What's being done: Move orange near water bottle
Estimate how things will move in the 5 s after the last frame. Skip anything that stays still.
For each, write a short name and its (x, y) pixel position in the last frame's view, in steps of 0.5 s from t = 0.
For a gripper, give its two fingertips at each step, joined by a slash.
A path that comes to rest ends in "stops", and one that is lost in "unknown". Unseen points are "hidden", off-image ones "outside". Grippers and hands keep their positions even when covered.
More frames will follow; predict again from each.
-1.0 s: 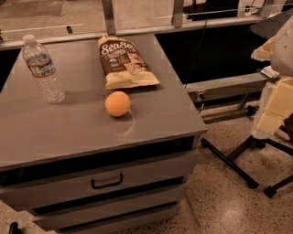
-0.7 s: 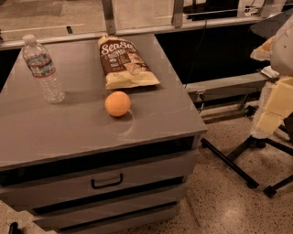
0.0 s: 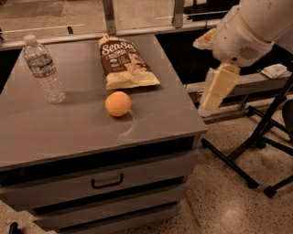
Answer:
orange: (118, 104) (118, 104) (118, 104) (118, 104) (117, 105) (117, 105) (117, 103) (111, 85) (102, 67) (88, 66) (82, 71)
robot gripper: (203, 113)/(195, 45) (173, 116)/(163, 57) (144, 119)/(131, 69) (122, 121)/(109, 80) (116, 121)/(108, 89) (112, 120)/(107, 95) (111, 117)/(108, 94) (105, 98)/(101, 76) (96, 80)/(92, 58) (83, 79)/(79, 57) (76, 84)/(72, 63)

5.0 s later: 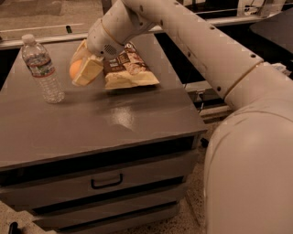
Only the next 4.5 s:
orange: (82, 71) (81, 73) (80, 71) (82, 73) (81, 78) (79, 83) (77, 84) (75, 85) stops
robot gripper: (76, 84)/(72, 63) (74, 85)/(72, 64) (72, 83)/(71, 63) (74, 86)/(73, 65) (73, 90)/(73, 70) (71, 93)/(71, 75) (69, 95)/(70, 76) (69, 99)/(70, 73) (72, 109)/(72, 62) (77, 102)/(79, 51)

